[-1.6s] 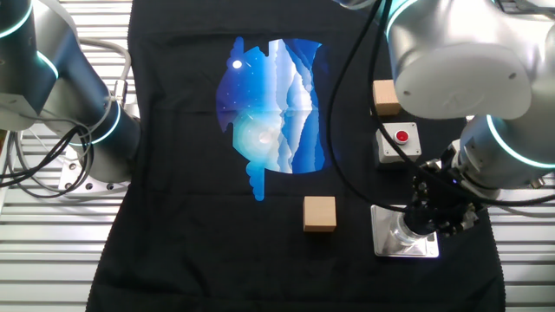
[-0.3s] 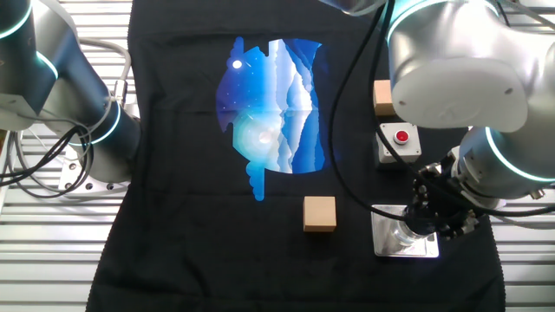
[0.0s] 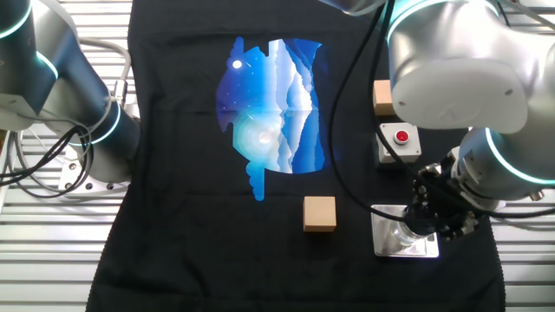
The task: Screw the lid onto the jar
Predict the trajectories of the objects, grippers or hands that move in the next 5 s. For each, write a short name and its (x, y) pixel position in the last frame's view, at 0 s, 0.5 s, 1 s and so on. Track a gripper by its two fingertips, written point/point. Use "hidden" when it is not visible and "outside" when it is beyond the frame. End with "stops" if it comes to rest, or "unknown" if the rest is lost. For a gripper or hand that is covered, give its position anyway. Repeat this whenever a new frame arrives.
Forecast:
gripper: (420, 202)/(430, 221) (419, 202)/(430, 222) (420, 201)/(431, 221) (421, 201)/(432, 220) (417, 195)/(435, 224) (413, 192)/(440, 229) (414, 192)/(441, 229) (414, 192)/(440, 229) (414, 192)/(440, 229) (413, 192)/(439, 229) (411, 188)/(444, 234)

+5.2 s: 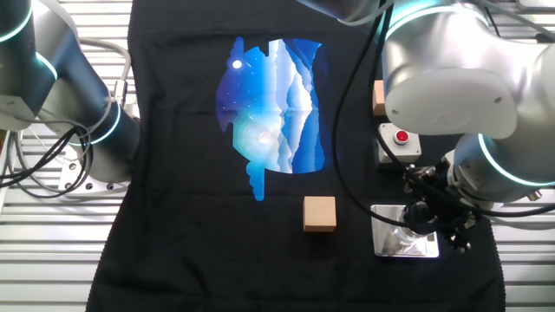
gripper: (411, 188)/(444, 235) (412, 188)/(444, 234) (413, 194)/(438, 231) (413, 194)/(439, 231) (413, 194)/(438, 231) (414, 194)/(439, 231) (412, 194)/(440, 230) (409, 198)/(443, 227) (406, 200)/(445, 224) stops

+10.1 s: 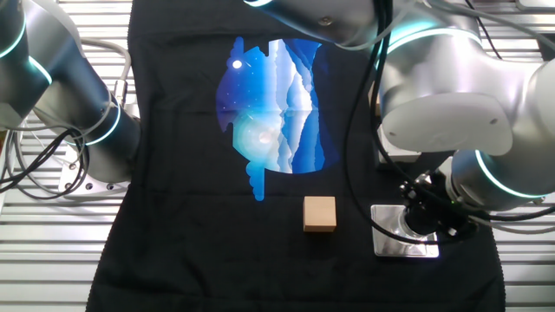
gripper: (411, 202)/(438, 226) (412, 202)/(437, 227) (414, 200)/(436, 228) (415, 199)/(434, 229) (417, 199)/(433, 230) (420, 198)/(429, 231) stops

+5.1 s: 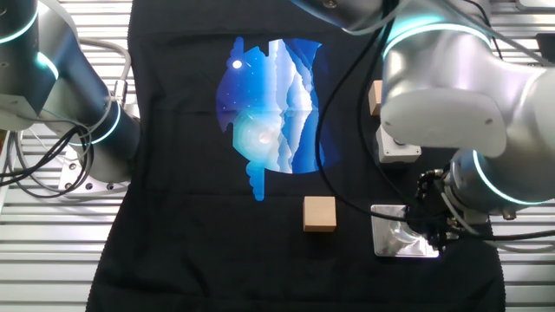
gripper: (422, 197)/(427, 230) (422, 194)/(429, 235) (421, 193)/(429, 235) (421, 193)/(430, 235) (422, 192)/(432, 235) (422, 189)/(436, 231) (416, 191)/(441, 229) (413, 192)/(445, 226) (413, 192)/(445, 224) (416, 197)/(440, 222) (419, 201)/(435, 218)

